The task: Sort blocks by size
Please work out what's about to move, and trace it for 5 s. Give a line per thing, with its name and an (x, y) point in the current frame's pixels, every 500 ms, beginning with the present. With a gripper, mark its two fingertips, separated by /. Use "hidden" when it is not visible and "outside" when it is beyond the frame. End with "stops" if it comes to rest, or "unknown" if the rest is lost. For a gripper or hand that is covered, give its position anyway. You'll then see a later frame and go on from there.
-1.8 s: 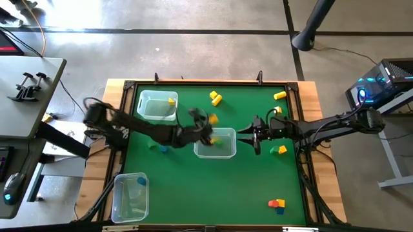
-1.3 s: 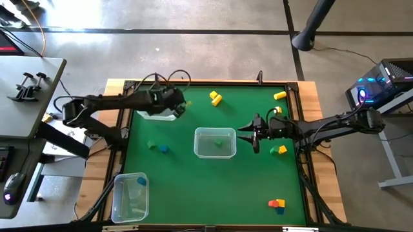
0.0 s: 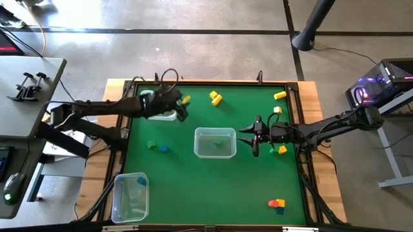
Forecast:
yellow cube: (280, 203) (280, 203) (280, 203) (280, 203) (280, 203) (280, 203) (280, 203) (280, 203) (280, 203) (279, 199) (279, 194)
robot's left gripper: (184, 95)/(190, 103) (195, 109)/(199, 119) (195, 109)/(199, 118) (195, 109)/(199, 118) (195, 109)/(199, 118) (195, 109)/(199, 119) (197, 120)/(200, 130) (193, 132)/(197, 142) stops
robot's right gripper: (237, 138)/(238, 132) (244, 145)/(244, 138) (259, 143)/(260, 138) (267, 152)/(268, 147) (273, 188)/(273, 183) (267, 195)/(268, 187) (288, 202)/(289, 190) (287, 197)/(288, 186) (282, 205)/(281, 193) (283, 198)/(283, 187) (282, 194)/(283, 182)

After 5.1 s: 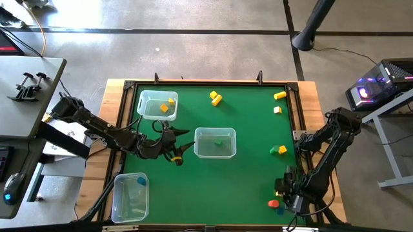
yellow cube: (279, 193) (274, 189) (272, 187) hidden hidden (234, 160) (219, 139) (226, 152) hidden (228, 151) (228, 151)
robot's left gripper: (190, 131)/(195, 141) (190, 131)/(195, 141) (190, 131)/(195, 141) (190, 131)/(195, 141) (190, 131)/(195, 141) (190, 131)/(195, 141) (192, 134)/(197, 144) (192, 140)/(196, 150) (183, 146)/(187, 156) (177, 134)/(182, 145) (152, 130)/(160, 136)
robot's right gripper: (283, 195)/(284, 183) (278, 191)/(279, 183) (277, 188)/(278, 180) (270, 187)/(270, 176) (263, 182)/(263, 176) (233, 162)/(233, 156) (216, 143)/(216, 137) (216, 146)/(218, 135) (214, 164)/(213, 152) (209, 181)/(207, 169) (209, 181)/(207, 169)

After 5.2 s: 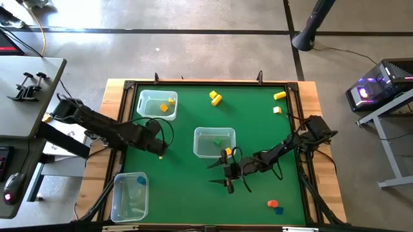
robot's left gripper: (149, 135)/(157, 141) (144, 140)/(152, 145) (146, 141)/(154, 147) (153, 142)/(156, 143) (159, 115)/(162, 118) (158, 107)/(162, 110) (159, 107)/(164, 110) (162, 105)/(169, 109) (174, 102)/(180, 107) (180, 102)/(186, 108) (192, 116)/(196, 123)
robot's right gripper: (209, 181)/(207, 169) (209, 183)/(206, 171) (223, 191)/(219, 177) (242, 192)/(242, 178) (244, 190)/(245, 177) (244, 192)/(244, 178) (243, 191)/(244, 177) (243, 190)/(244, 177) (243, 190)/(243, 176) (232, 168)/(235, 156) (216, 141)/(220, 131)

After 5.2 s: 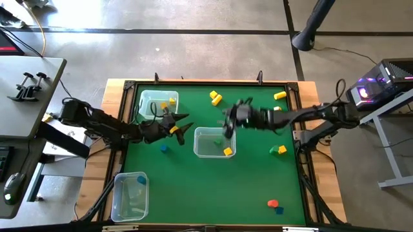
yellow cylinder: (217, 100) (217, 100) hidden (217, 101) (225, 103) (237, 105) (247, 104) (254, 108) (253, 106) (240, 105) (228, 117)
black camera: hidden hidden (225, 224) (225, 223) (226, 222) (239, 221) (260, 218) (266, 219) (262, 220) (256, 220) hidden
robot's left gripper: (190, 115)/(194, 123) (191, 107)/(196, 115) (194, 118)/(197, 127) (194, 122)/(197, 130) (194, 122)/(197, 130) (194, 122)/(197, 130) (194, 123)/(197, 131) (194, 122)/(197, 131) (194, 122)/(197, 131) (194, 122)/(197, 130) (199, 124)/(201, 133)
robot's right gripper: (217, 121)/(221, 112) (216, 105)/(220, 98) (216, 108)/(217, 98) (217, 106)/(217, 97) (218, 109)/(217, 100) (224, 107)/(224, 99) (241, 101)/(247, 95) (252, 109)/(257, 106) (252, 109)/(256, 107) (226, 99)/(227, 96) (212, 126)/(212, 120)

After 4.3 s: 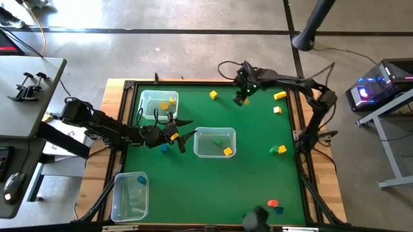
yellow cylinder: (245, 101) (233, 112) (220, 124) (215, 129) (215, 130) (198, 139) (189, 150) (192, 151) (197, 149) (202, 148) (203, 148)
robot's left gripper: (194, 122)/(197, 130) (195, 123)/(198, 132) (209, 127)/(210, 137) (218, 123)/(219, 135) (220, 130)/(220, 134) (205, 134)/(206, 139) (189, 150)/(190, 155) (206, 145)/(207, 150) stops
robot's right gripper: (236, 97)/(239, 94) (215, 118)/(216, 113) (212, 131)/(212, 125) (212, 132)/(212, 126) (212, 135)/(212, 128) (214, 139)/(212, 127) (216, 147)/(212, 135) (201, 156)/(198, 144) (199, 155)/(198, 151) (200, 158)/(199, 152) (199, 156)/(197, 146)

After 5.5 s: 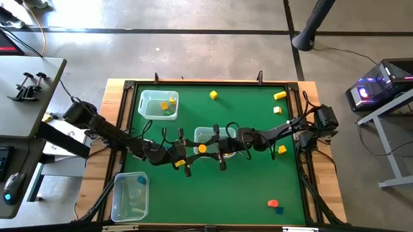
yellow cylinder: (202, 148) (201, 146) (201, 146) (199, 149) (182, 159) (149, 176) (136, 187) (141, 185) (151, 179) (160, 172) (168, 166)
robot's left gripper: (207, 144)/(208, 150) (200, 136)/(203, 148) (203, 139)/(204, 148) (205, 143)/(205, 147) (185, 158)/(185, 162) (148, 174)/(151, 178) (136, 187)/(138, 190) (134, 186)/(137, 189) (149, 177)/(152, 181) (164, 164)/(167, 168) (170, 159)/(173, 163)
robot's right gripper: (199, 156)/(198, 149) (199, 153)/(198, 147) (199, 153)/(198, 147) (199, 154)/(199, 146) (199, 150)/(199, 136) (199, 151)/(198, 137) (199, 152)/(198, 137) (199, 151)/(198, 137) (196, 157)/(193, 142) (178, 174)/(172, 161) (174, 170)/(170, 159)

